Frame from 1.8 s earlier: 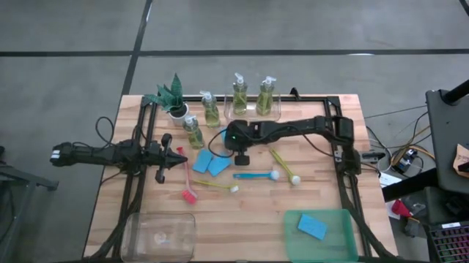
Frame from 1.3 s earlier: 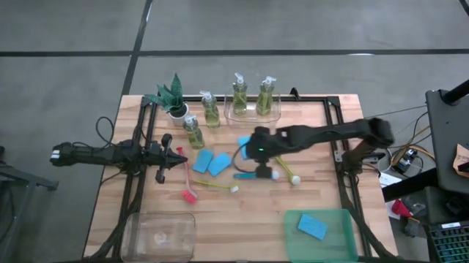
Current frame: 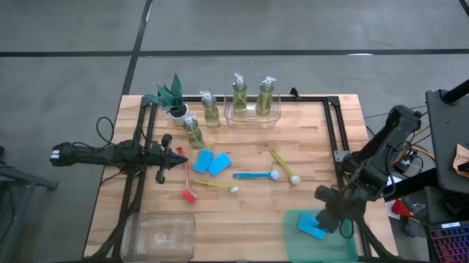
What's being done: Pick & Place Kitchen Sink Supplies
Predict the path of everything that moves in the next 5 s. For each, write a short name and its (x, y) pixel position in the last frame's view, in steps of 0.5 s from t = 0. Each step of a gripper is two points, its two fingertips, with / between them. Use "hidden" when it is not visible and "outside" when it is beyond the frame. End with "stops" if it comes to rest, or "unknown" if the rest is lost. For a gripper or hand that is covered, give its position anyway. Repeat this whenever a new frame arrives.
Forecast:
blue sponge: (314, 225) (311, 223) (309, 223) (308, 223) (307, 225) (304, 230) (302, 234) stops
robot's right gripper: (321, 227)/(321, 227) (318, 227)/(318, 227) (315, 226)/(315, 226) (313, 224)/(313, 224) (312, 225)/(315, 222) (311, 224)/(314, 222) (301, 218)/(303, 215) (283, 183)/(284, 180) (276, 155)/(276, 155) (279, 142)/(279, 142) (292, 142)/(292, 142)

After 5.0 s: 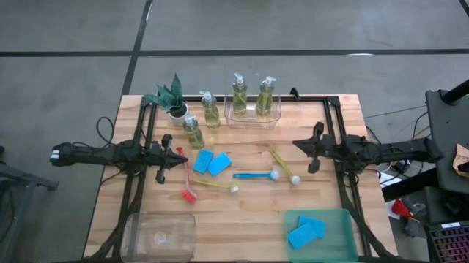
robot's left gripper: (188, 160)/(188, 160) (188, 160)/(188, 160) (188, 160)/(187, 160) (188, 160)/(188, 160) (187, 160)/(187, 160) (184, 145)/(184, 145) (183, 138)/(183, 139) (178, 124)/(183, 134) (180, 122)/(188, 131) (184, 118)/(193, 127) (184, 113)/(193, 121)

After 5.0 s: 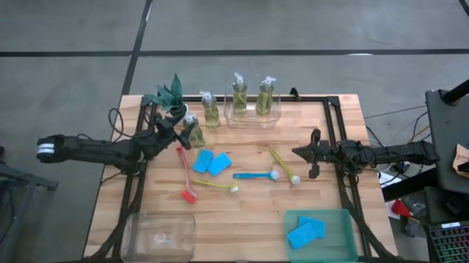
soap pump bottle: (193, 132) (195, 130) (201, 130) (221, 123) (250, 112) (265, 102) (268, 102) (271, 105) stops
robot's left gripper: (184, 113)/(193, 121) (188, 111)/(193, 115) (195, 110)/(198, 113) (217, 103)/(220, 106) (249, 93)/(252, 98) (267, 84)/(271, 88) (265, 77)/(269, 81) (271, 87)/(275, 90) (273, 89)/(277, 94) (272, 82)/(278, 88) (245, 63)/(251, 70)

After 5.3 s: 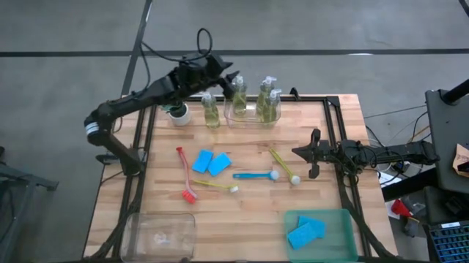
soap pump bottle: (210, 110) (210, 110) (210, 110) (210, 110) (210, 110) (211, 110) (212, 108) (213, 107) (216, 105) (219, 102) (223, 99)
robot's left gripper: (228, 62)/(234, 70) (203, 78)/(208, 85) (198, 93)/(203, 100) (200, 100)/(205, 106) (202, 97)/(208, 102) (208, 93)/(214, 98) (210, 90)/(216, 95) (211, 91)/(215, 94) (212, 88)/(215, 91) (201, 78)/(204, 81) (205, 76)/(208, 80)

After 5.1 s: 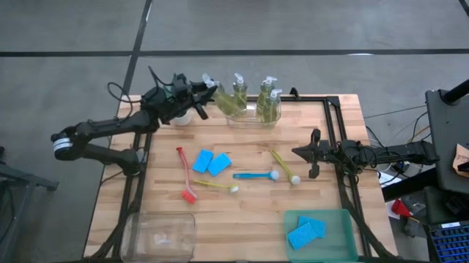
soap pump bottle: (224, 99) (234, 99) (237, 100) (239, 104) stops
robot's left gripper: (210, 78)/(212, 82) (228, 81)/(231, 85) (236, 83)/(239, 87) (240, 90)/(243, 94) (242, 93)/(246, 97) (242, 93)/(246, 97) (241, 90)/(246, 96) (237, 85)/(244, 92) (239, 88)/(246, 95) (239, 94)/(246, 101) (237, 95)/(244, 102)

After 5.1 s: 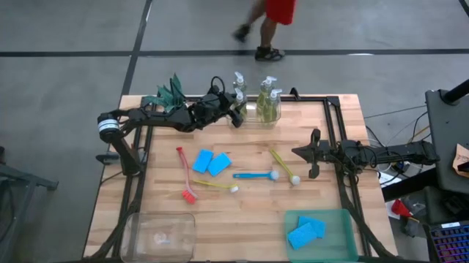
robot's left gripper: (237, 95)/(244, 102) (238, 96)/(244, 104) (238, 95)/(244, 103) (235, 93)/(244, 104) (235, 94)/(244, 106) (234, 103)/(242, 115) (227, 101)/(235, 113) (226, 123)/(230, 137) (222, 147)/(224, 161) (207, 144)/(213, 156) (206, 147)/(212, 158)

